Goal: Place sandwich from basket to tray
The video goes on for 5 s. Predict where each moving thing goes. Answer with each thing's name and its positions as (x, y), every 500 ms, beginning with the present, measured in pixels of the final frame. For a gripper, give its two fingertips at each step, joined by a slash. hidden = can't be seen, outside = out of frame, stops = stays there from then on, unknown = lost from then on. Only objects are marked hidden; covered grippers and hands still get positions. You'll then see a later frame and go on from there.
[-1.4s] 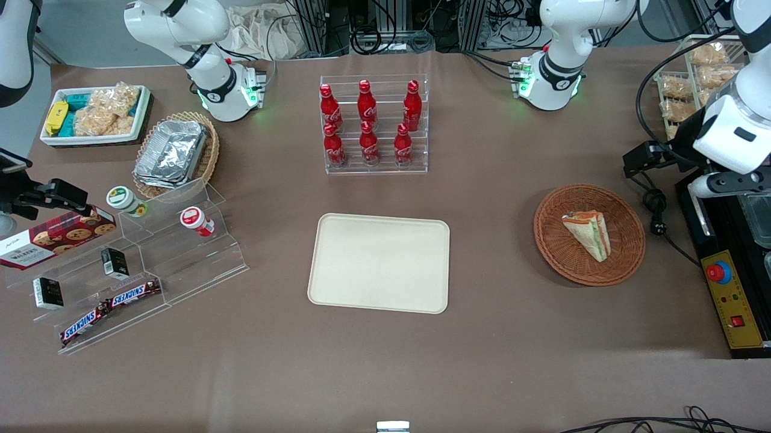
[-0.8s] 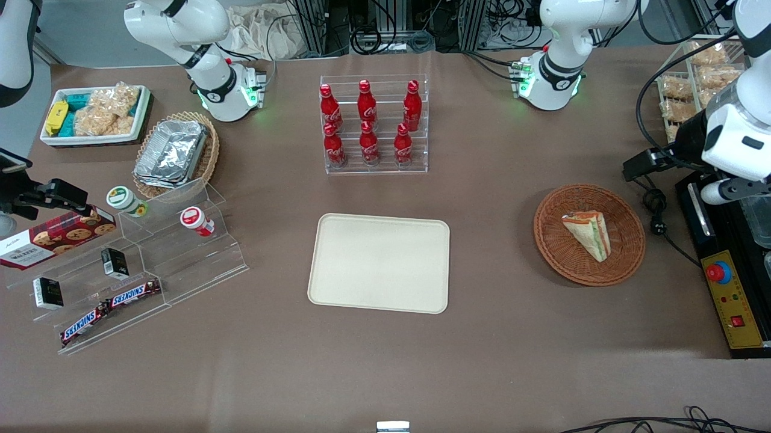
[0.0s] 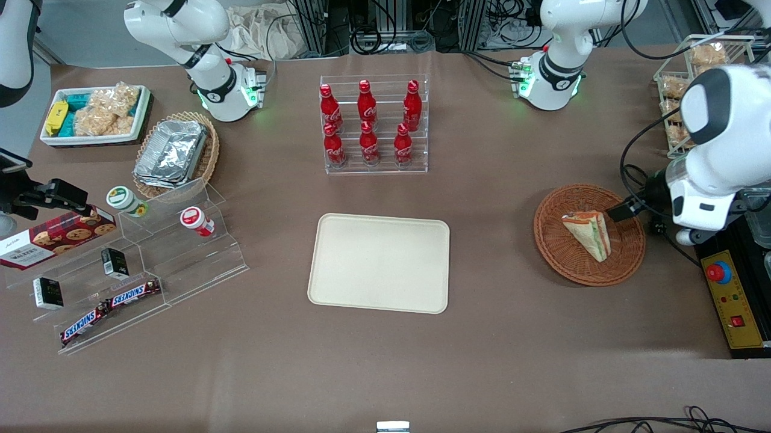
wrapped triangular sandwich: (589, 232) (589, 232) (589, 232) (590, 233) (600, 230) (545, 223) (479, 234) (441, 253) (433, 258) stops
gripper: (614, 219)/(644, 198) (590, 229)/(615, 210) (583, 239)/(606, 220) (581, 239)/(595, 228) (596, 231)/(605, 225) (542, 220)/(548, 217) (468, 224)/(475, 224) (435, 243)/(441, 244) (426, 255)/(433, 256) (414, 259)/(444, 259) (465, 263)/(503, 255)

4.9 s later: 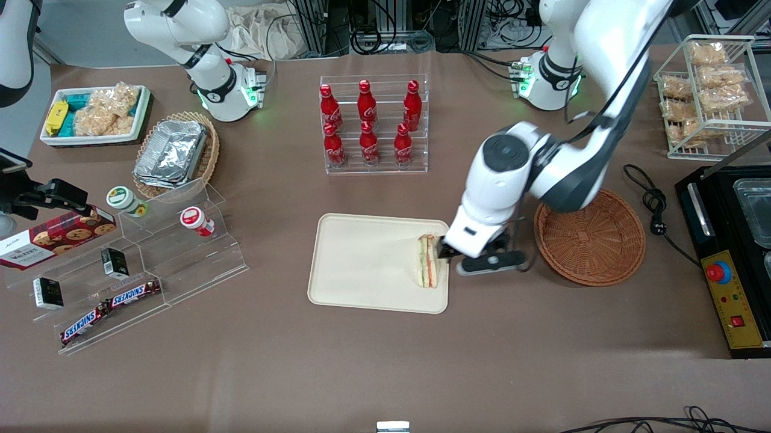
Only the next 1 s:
gripper: (452, 265)/(489, 259) (511, 233)/(554, 222) (630, 187)/(678, 179)

